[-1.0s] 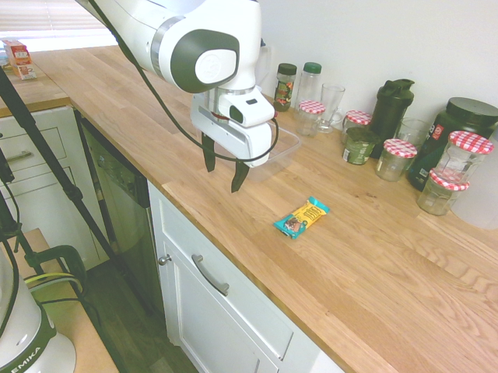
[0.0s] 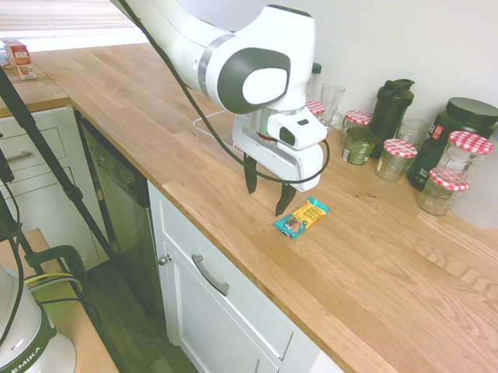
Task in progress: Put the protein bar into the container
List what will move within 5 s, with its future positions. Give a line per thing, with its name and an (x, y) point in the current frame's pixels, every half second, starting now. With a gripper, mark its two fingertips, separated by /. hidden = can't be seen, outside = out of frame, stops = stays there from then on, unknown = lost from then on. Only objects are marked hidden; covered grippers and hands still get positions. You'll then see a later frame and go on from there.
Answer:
protein bar: (302, 217) (302, 217) (302, 217) (302, 217) (302, 217) (304, 219) (298, 197) (285, 155) (274, 129) (265, 131) (264, 137)
gripper: (281, 213)/(255, 192) (307, 223)/(279, 201) (315, 228)/(288, 207) (320, 229)/(293, 209) (320, 227)/(292, 207) (313, 222)/(299, 212) (318, 217)/(308, 210) (309, 157)/(298, 152) (281, 124)/(271, 122) (273, 130)/(263, 129) (272, 136)/(263, 135)

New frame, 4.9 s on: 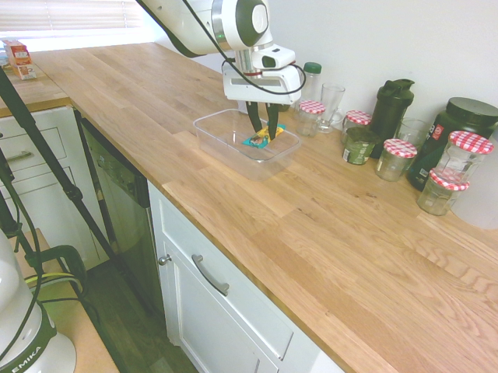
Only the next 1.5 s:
protein bar: (264, 136) (264, 142) (264, 147) (265, 151)
gripper: (272, 135)/(263, 134) (273, 141)/(264, 139) stops

